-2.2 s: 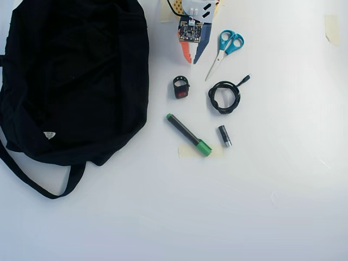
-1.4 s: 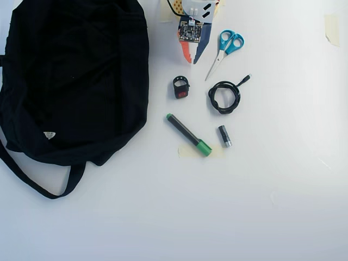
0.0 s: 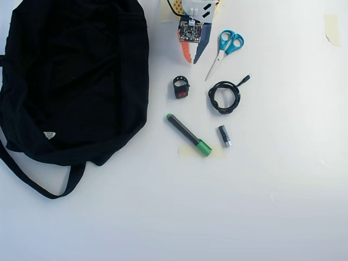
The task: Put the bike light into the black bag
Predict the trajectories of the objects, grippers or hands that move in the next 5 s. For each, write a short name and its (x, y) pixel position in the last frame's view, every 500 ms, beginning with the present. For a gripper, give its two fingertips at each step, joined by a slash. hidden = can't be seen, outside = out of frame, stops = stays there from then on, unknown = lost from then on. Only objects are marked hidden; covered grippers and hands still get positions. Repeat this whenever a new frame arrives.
robot gripper: (190, 63)/(194, 64) (198, 68)/(203, 69) (206, 99)/(212, 100) (201, 132)/(207, 133) (193, 147)/(199, 148) (190, 147)/(197, 149) (188, 137)/(194, 138) (188, 110)/(194, 111) (188, 83)/(193, 84) (189, 73)/(194, 74) (189, 73)/(194, 73)

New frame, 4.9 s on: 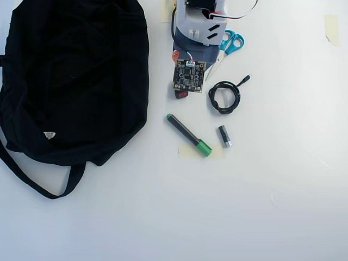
robot gripper: (189, 73)/(194, 74) (190, 72)/(195, 70) (189, 73)/(194, 65) (187, 73)/(193, 61) (186, 73)/(192, 57) (188, 73)/(191, 55) (187, 77)/(191, 58) (187, 87)/(191, 62) (189, 99)/(191, 71) (189, 104)/(190, 76) (188, 105)/(189, 79)

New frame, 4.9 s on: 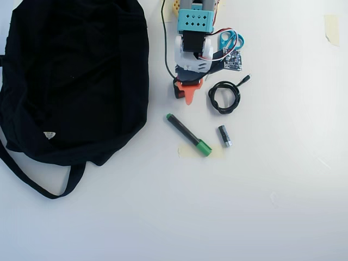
black and red bike light: (181, 88) (181, 88) (181, 88) (181, 88) hidden hidden hidden (191, 91) (186, 95) (162, 93) (124, 83)
robot gripper: (189, 104)/(190, 78) (185, 105)/(187, 79) (183, 107)/(185, 83) (183, 97)/(185, 83) (183, 92)/(185, 82) (183, 90)/(185, 81) (181, 93)/(187, 85) (180, 98)/(190, 92) (172, 97)/(184, 97) (147, 90)/(159, 95) (112, 77)/(122, 85)

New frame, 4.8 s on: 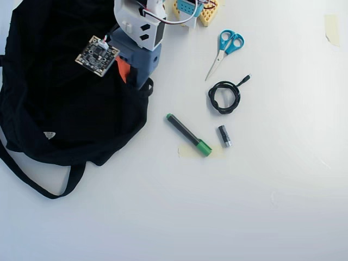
black and red bike light: (140, 87) (99, 76) (83, 64) (78, 57) stops
robot gripper: (126, 83)/(138, 90) (92, 69)/(99, 77) (78, 56)/(84, 65) (111, 73)/(116, 80) (173, 99)/(179, 100) (187, 73)/(192, 75) (192, 52)/(197, 53) (192, 57)/(196, 58) (191, 62)/(195, 63) stops

